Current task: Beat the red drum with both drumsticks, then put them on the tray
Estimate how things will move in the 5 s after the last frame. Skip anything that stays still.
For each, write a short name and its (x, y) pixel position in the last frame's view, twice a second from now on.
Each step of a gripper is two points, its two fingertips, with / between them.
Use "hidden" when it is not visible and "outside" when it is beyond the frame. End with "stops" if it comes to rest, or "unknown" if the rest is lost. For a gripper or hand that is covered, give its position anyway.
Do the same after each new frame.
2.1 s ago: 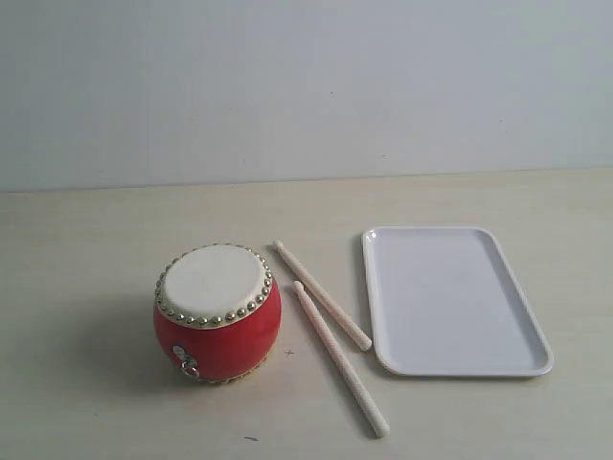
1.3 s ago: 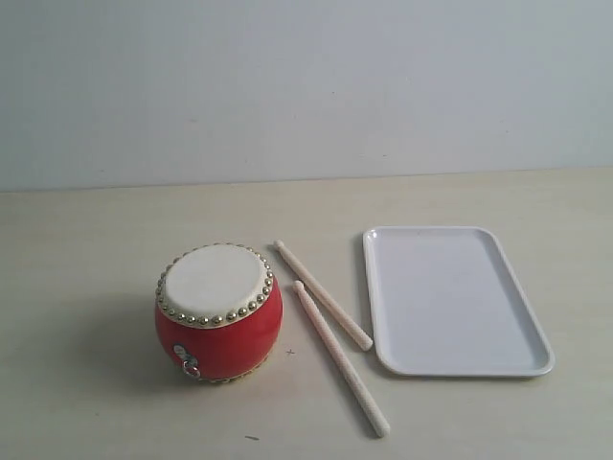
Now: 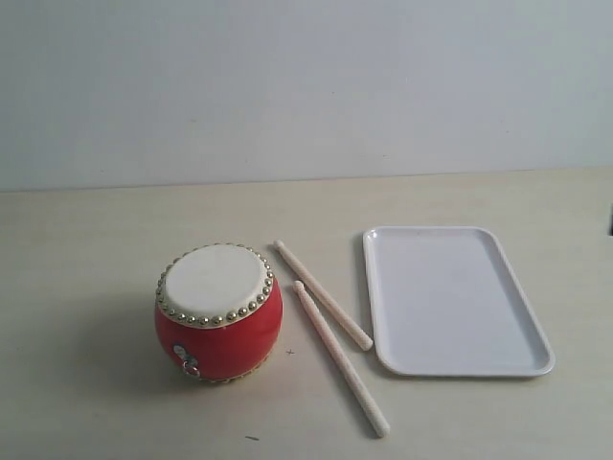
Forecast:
wooden drumstick: (323, 295) (323, 295) (323, 295) (323, 295) (323, 295) (323, 295) (326, 275) (372, 203) (492, 238) (522, 299) (520, 296)
robot's right gripper: (610, 246)/(610, 246) (390, 250)/(392, 250) (351, 306)/(363, 298) (342, 319)/(365, 302) (344, 329)/(367, 312) (337, 331)/(361, 313) (345, 325)/(355, 317) (384, 242)/(399, 236) (521, 324)/(539, 314) (553, 385)/(570, 373) (550, 381)/(568, 369)

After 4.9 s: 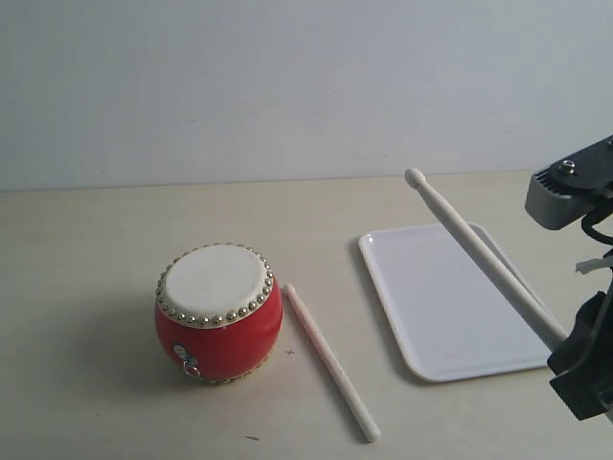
wooden drumstick: (520, 297) (518, 292) (517, 275) (512, 267) (509, 262) (505, 256) (504, 255) (504, 255) stops
robot's left gripper: outside outside outside outside outside outside (224, 343)/(224, 343) (327, 354)/(353, 347) (306, 375)/(363, 359) (312, 389)/(367, 372) (320, 400)/(373, 380)
robot's right gripper: (551, 383)/(569, 370) (548, 378)/(566, 366) (548, 357)/(565, 345) (543, 349)/(560, 337) (539, 344)/(556, 332) (530, 339)/(548, 327) (530, 338)/(547, 326) stops

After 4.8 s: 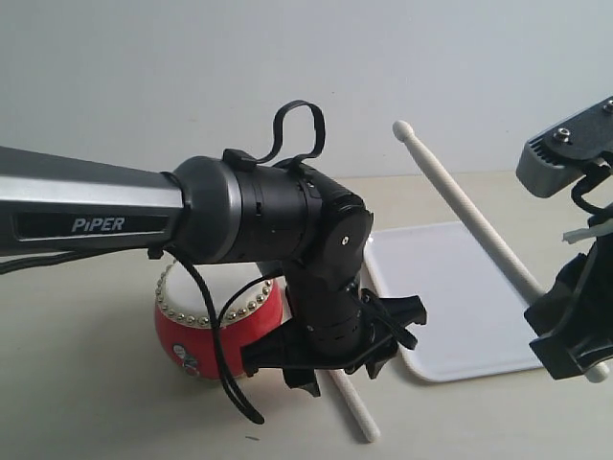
wooden drumstick: (501, 251) (501, 251) (500, 251) (500, 251) (500, 251) (500, 251) (508, 259) (435, 326) (343, 322) (284, 264) (287, 220)
wooden drumstick: (331, 362) (331, 362) (331, 362) (331, 362) (330, 364) (333, 333) (326, 230) (134, 343) (97, 357) (73, 345) (88, 355)
robot's left gripper: (314, 389)/(370, 373) (329, 399)/(379, 372) (325, 399)/(374, 373) (320, 410)/(370, 386) (335, 411)/(353, 403) (335, 379)/(353, 374) (308, 277)/(328, 278) (93, 397)/(113, 405) (13, 444)/(29, 454) (13, 414)/(30, 423) (10, 400)/(27, 409)
robot's right gripper: (528, 334)/(544, 322) (528, 335)/(544, 322) (528, 335)/(544, 322) (528, 335)/(544, 322) (528, 335)/(544, 322) (528, 335)/(544, 322) (539, 341)/(556, 327) (465, 394)/(480, 382) (380, 375)/(395, 362) (316, 314)/(332, 303) (315, 353)/(330, 342)

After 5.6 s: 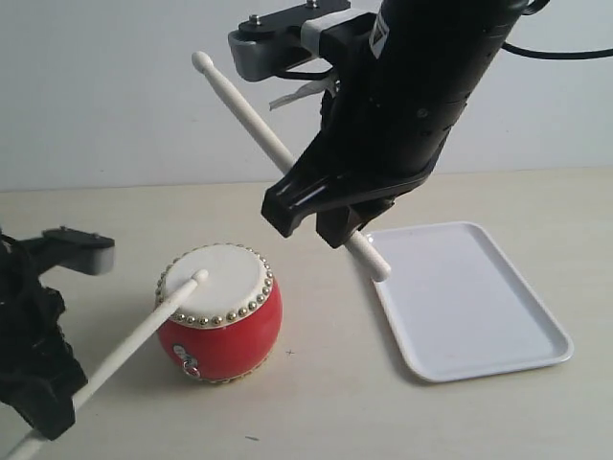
wooden drumstick: (291, 166) (297, 298) (291, 362) (281, 306) (292, 226) (326, 212) (348, 222) (406, 187) (463, 229) (460, 256) (461, 262)
wooden drumstick: (107, 368) (62, 297) (35, 253) (48, 268) (77, 309) (98, 336) (114, 324) (107, 281) (118, 281) (123, 283) (124, 283)
robot's left gripper: (47, 418)/(59, 427) (1, 322)/(16, 331) outside outside (1, 330)/(15, 340) (38, 403)/(50, 413) (66, 417)/(78, 426) (66, 336)/(78, 345) (81, 353)/(94, 361) stops
robot's right gripper: (329, 240)/(346, 228) (299, 321)/(317, 311) (315, 413)/(332, 402) (311, 389)/(328, 378) (289, 336)/(306, 327) (366, 301)/(384, 292) (368, 301)/(385, 292) (435, 254)/(451, 248) (485, 271)/(501, 267) (465, 303)/(479, 301) (473, 306)/(487, 304)

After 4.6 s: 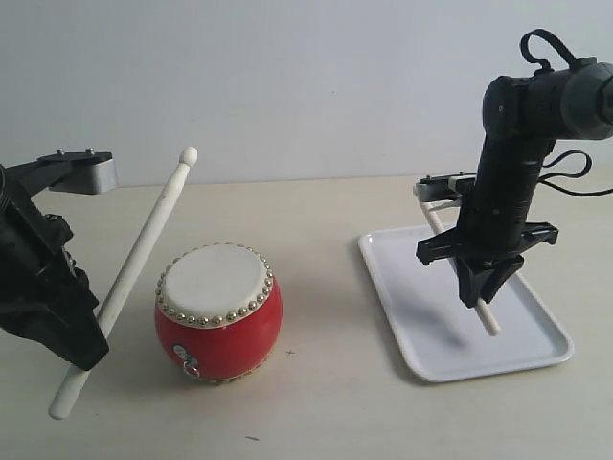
wooden drumstick: (457, 260) (462, 263) (466, 275) (462, 298) stops
wooden drumstick: (124, 283) (124, 283) (124, 283) (124, 283) (171, 297) (218, 311) (244, 315) (245, 312) (290, 292) (406, 244) (476, 242)
robot's left gripper: (85, 353)/(97, 360) (85, 353)/(97, 360) (85, 353)/(97, 360) (85, 353)/(97, 360) (124, 387)/(136, 393) (240, 371)/(249, 370) (256, 401)/(262, 400) (256, 401)/(262, 400) (251, 401)/(268, 400) (224, 376)/(243, 368) (220, 374)/(220, 374)
robot's right gripper: (467, 304)/(480, 301) (473, 306)/(487, 304) (478, 317)/(492, 314) (476, 318)/(502, 312) (449, 246)/(477, 246) (329, 229)/(359, 250) (239, 277)/(281, 287) (196, 284)/(235, 294) (207, 286)/(219, 290) (344, 214)/(356, 217) (460, 232)/(473, 229)

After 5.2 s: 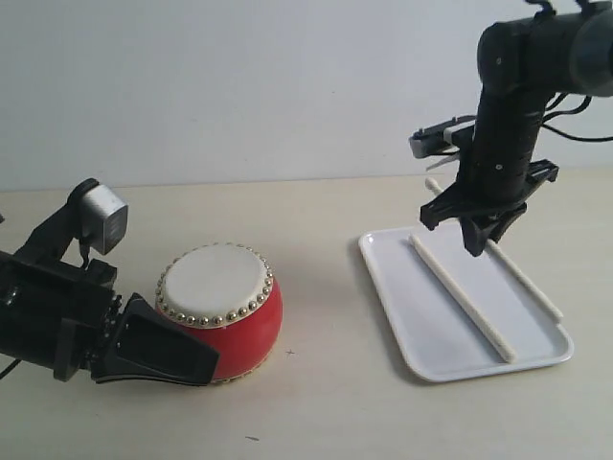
wooden drumstick: (494, 250) (490, 286) stops
robot's left gripper: (220, 374)/(220, 374) (220, 375)/(220, 375) (219, 375)/(219, 375) (219, 375)/(219, 375) (219, 375)/(219, 375) (171, 263)/(172, 263) (17, 184)/(17, 184) outside stops
robot's right gripper: (472, 250)/(485, 246) (473, 285)/(486, 282) (474, 284)/(486, 280) (463, 284)/(493, 276) (517, 196)/(518, 196) outside outside outside outside outside outside

